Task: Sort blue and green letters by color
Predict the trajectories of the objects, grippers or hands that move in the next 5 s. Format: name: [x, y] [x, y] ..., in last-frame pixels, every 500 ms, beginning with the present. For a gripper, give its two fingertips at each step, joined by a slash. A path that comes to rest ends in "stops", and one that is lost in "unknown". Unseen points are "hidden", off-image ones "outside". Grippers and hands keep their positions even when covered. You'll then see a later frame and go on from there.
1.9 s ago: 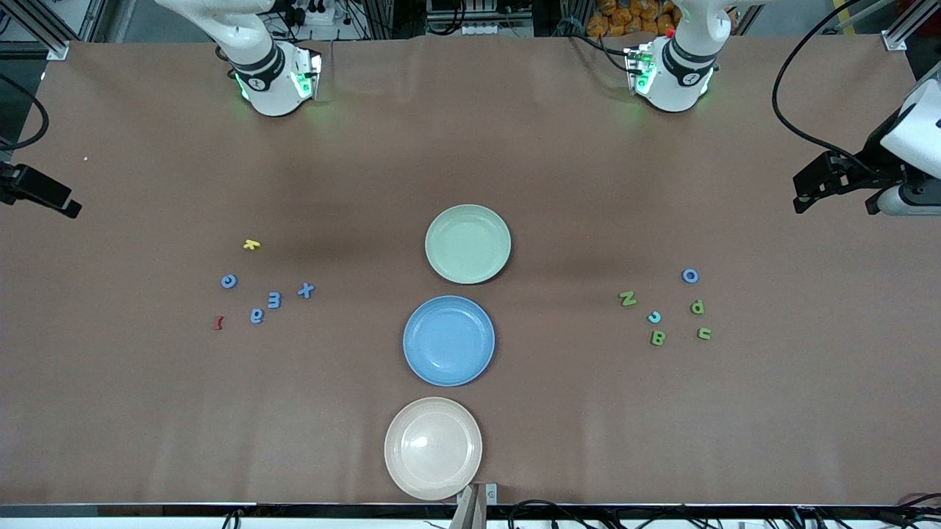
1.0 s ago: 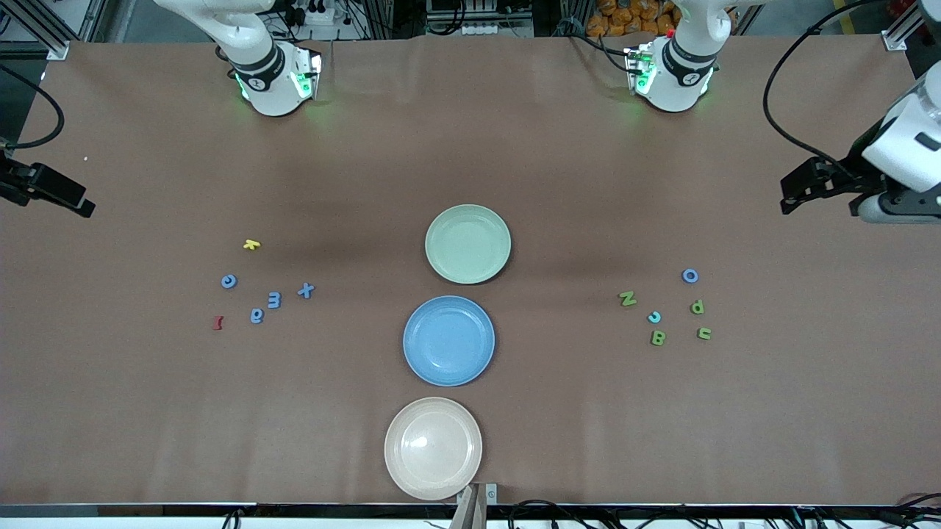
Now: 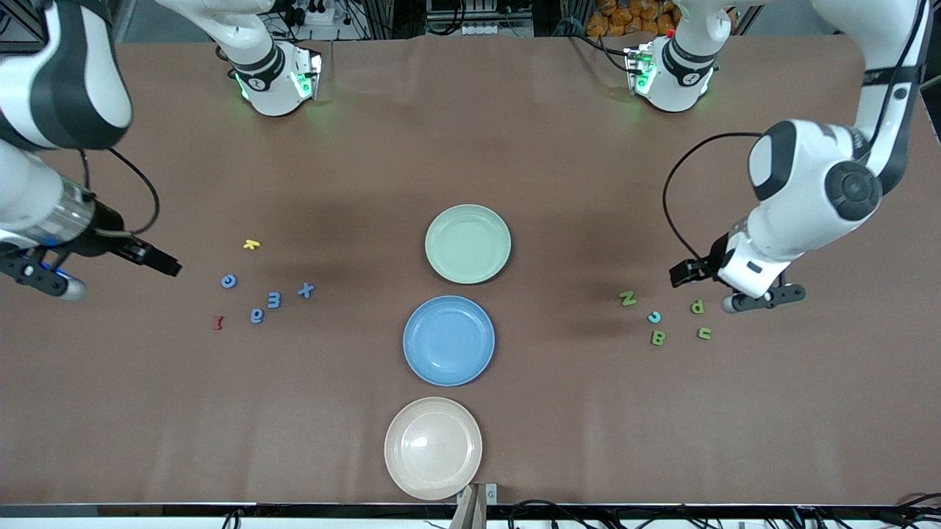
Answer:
green letter N: [628, 298] [628, 298] hidden hidden hidden hidden [620, 307] [557, 288] hidden hidden [475, 248]
robot's left gripper: [675, 283]/[713, 277] [632, 297]/[665, 289] [623, 305]/[652, 298] [619, 305]/[646, 298] [618, 302]/[642, 296] [622, 301]/[636, 298] [618, 307]/[632, 304] [551, 291]/[565, 289] [488, 256]/[502, 252] [465, 249]/[491, 240] [491, 293]/[528, 278]
robot's right gripper: [132, 251]/[174, 269] [219, 282]/[246, 308] [258, 286]/[284, 311] [275, 291]/[299, 316] [289, 280]/[312, 303] [299, 279]/[317, 296] [310, 283]/[319, 291] [308, 282]/[319, 292] [303, 284]/[316, 296] [305, 288]/[313, 296] [300, 292]/[308, 299]

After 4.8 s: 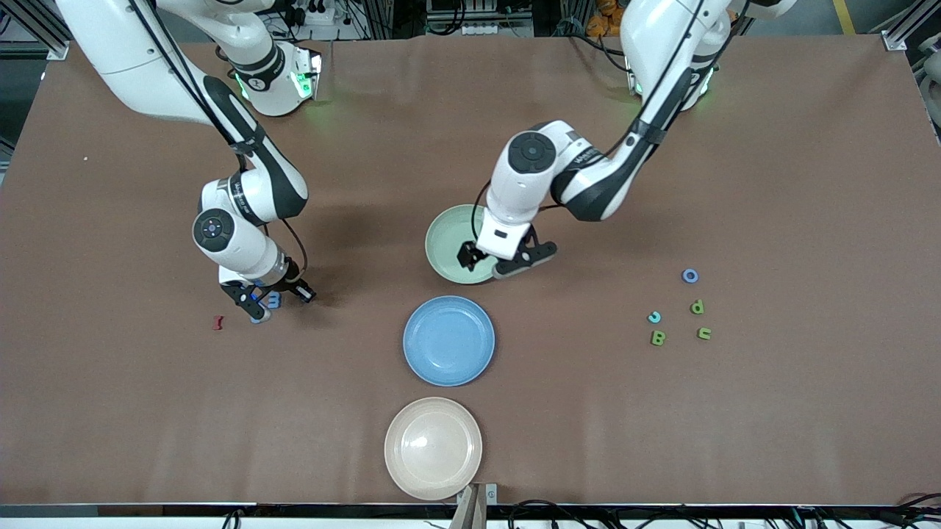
blue letter X: [306, 291] [340, 307] [374, 322] [406, 336] [428, 344] stops
robot's left gripper: [470, 269]/[505, 254] [552, 326]/[592, 314] [624, 344]/[666, 343] [645, 342]/[688, 346] [648, 343]/[681, 346] [648, 344]/[678, 347] [654, 347]/[667, 348] [642, 351]/[653, 351] [588, 341]/[598, 340] [522, 311]/[533, 309] [478, 278]/[489, 277]
robot's right gripper: [304, 289]/[312, 296] [307, 303]/[316, 309] [357, 315]/[367, 321] [408, 336]/[418, 341] [415, 334]/[437, 346] [356, 320]/[390, 339] [270, 330]/[298, 356] [228, 316]/[250, 347] [241, 304]/[250, 340] [255, 295]/[259, 330] [268, 286]/[271, 321]

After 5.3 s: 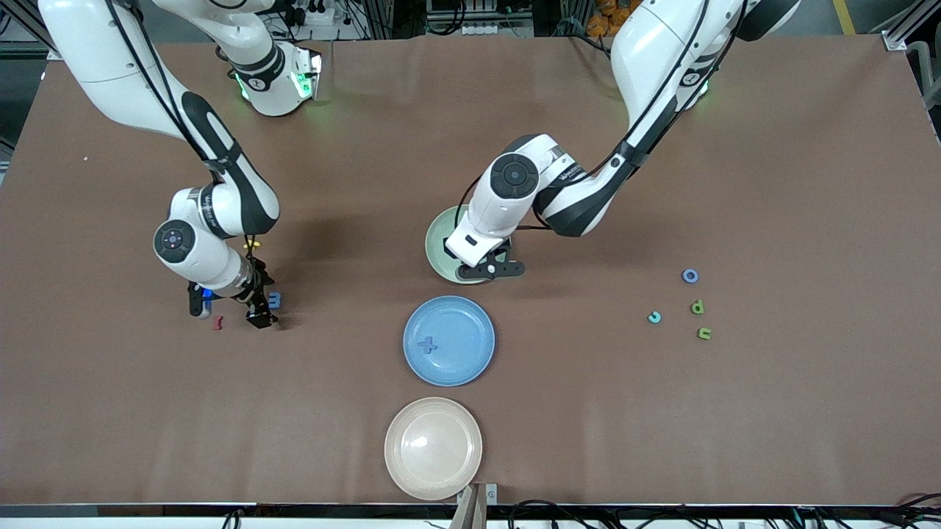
blue letter E: [273, 300] [273, 300] [273, 300] [273, 300] [275, 305] [289, 320] [330, 332] [376, 336] [422, 341] [443, 343] [443, 344]
robot's left gripper: [461, 261]/[472, 260] [448, 252]/[471, 250] [476, 288]/[517, 283] [590, 332]/[633, 329] [666, 337]/[707, 334] [690, 334]/[730, 333] [705, 330]/[740, 331] [697, 330]/[728, 332] [694, 333]/[722, 335] [697, 336]/[721, 338] [701, 338]/[712, 339]
robot's right gripper: [270, 284]/[273, 319] [273, 284]/[276, 314] [275, 289]/[277, 310] [274, 292]/[276, 308] [272, 297]/[276, 311] [284, 316]/[291, 330] [340, 328]/[350, 341] [401, 340]/[413, 350] [428, 328]/[447, 344] [393, 322]/[423, 342] [313, 329]/[350, 339]

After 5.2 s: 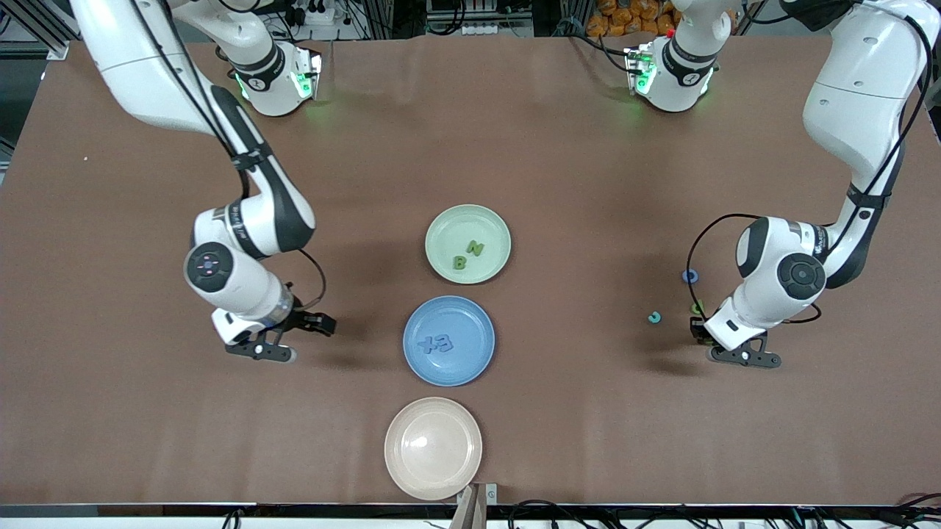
green letter u: [704, 338] hidden hidden hidden hidden hidden [493, 254] stops
blue lowercase letter g: hidden [256, 316] [256, 316] [256, 316] [256, 316] [256, 317] [271, 322] [307, 331] [365, 340] [404, 337] [418, 332]
robot's left gripper: [701, 341]/[712, 343] [648, 338]/[660, 338] [549, 296]/[561, 294] [490, 257]/[501, 254] [464, 246]/[490, 239] [498, 275]/[538, 267] [600, 305]/[637, 304] [688, 311]/[727, 313] [703, 307]/[737, 309] [694, 310]/[722, 310] [688, 312]/[714, 312]
robot's right gripper: [291, 327]/[330, 333] [230, 321]/[271, 317] [217, 318]/[256, 317] [229, 312]/[265, 313] [239, 311]/[275, 314] [252, 314]/[266, 315] [257, 317]/[268, 319] [302, 329]/[311, 332] [363, 336]/[373, 340] [406, 333]/[415, 336] [411, 320]/[432, 334]

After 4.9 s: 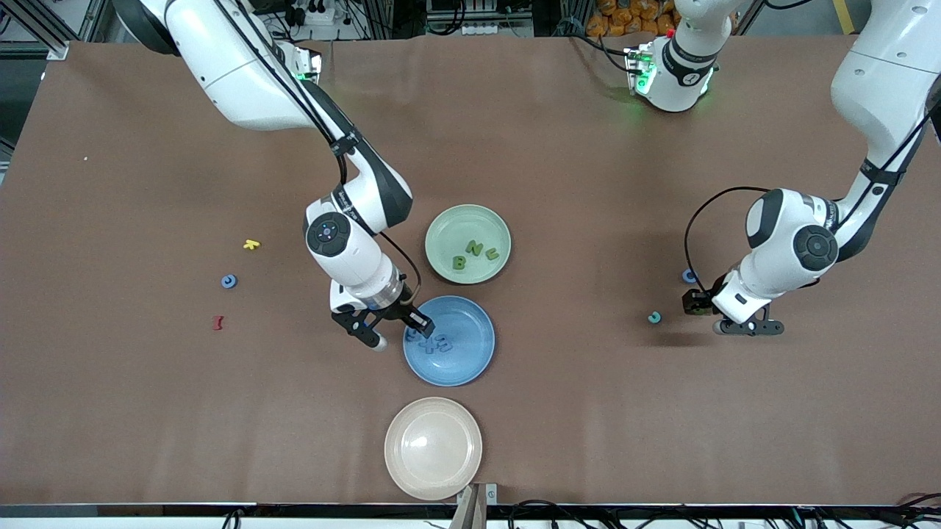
green letter p: [697, 307] [697, 307] [697, 307] hidden hidden hidden hidden hidden hidden hidden [462, 238]
round blue letter G: [228, 281] [228, 281] hidden [228, 281] [228, 281] [228, 281] [228, 281] [229, 282] [231, 283] [246, 291] [282, 318]
robot's left gripper: [688, 311]/[714, 311] [689, 312]/[708, 313] [692, 313]/[704, 313] [674, 318]/[686, 317] [608, 306]/[620, 305] [532, 278]/[544, 275] [485, 248]/[496, 244] [469, 237]/[480, 233] [453, 243]/[479, 234] [465, 283]/[503, 270] [554, 336]/[599, 325]
robot's right gripper: [413, 324]/[428, 334] [398, 316]/[428, 336] [314, 328]/[344, 349] [232, 326]/[255, 354] [191, 291]/[208, 323] [211, 274]/[225, 304] [222, 269]/[236, 298] [225, 267]/[238, 295] [229, 278]/[234, 290] [243, 288]/[249, 298] [279, 314]/[288, 323]

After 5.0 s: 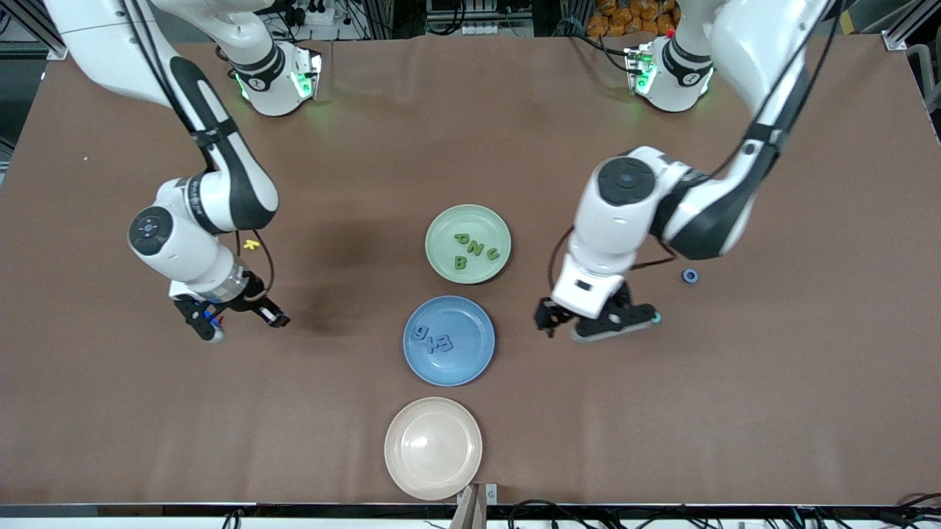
round blue letter G: [278, 317] [354, 335] [424, 335] [450, 328] stops
robot's left gripper: [547, 334]/[592, 322] [636, 337]/[687, 332] [755, 269]/[811, 271] [802, 211]/[858, 212] [813, 200]/[875, 201] [816, 192]/[880, 192] [808, 185]/[872, 186] [807, 183]/[871, 184] [814, 175]/[880, 176] stops
robot's right gripper: [276, 313]/[285, 322] [350, 333]/[362, 339] [417, 338]/[430, 342] [425, 326]/[456, 335] [351, 328]/[389, 339] [232, 345]/[271, 354] [126, 350]/[169, 360] [49, 307]/[100, 318] outside/[51, 253] outside/[51, 209] [25, 205]/[86, 215]

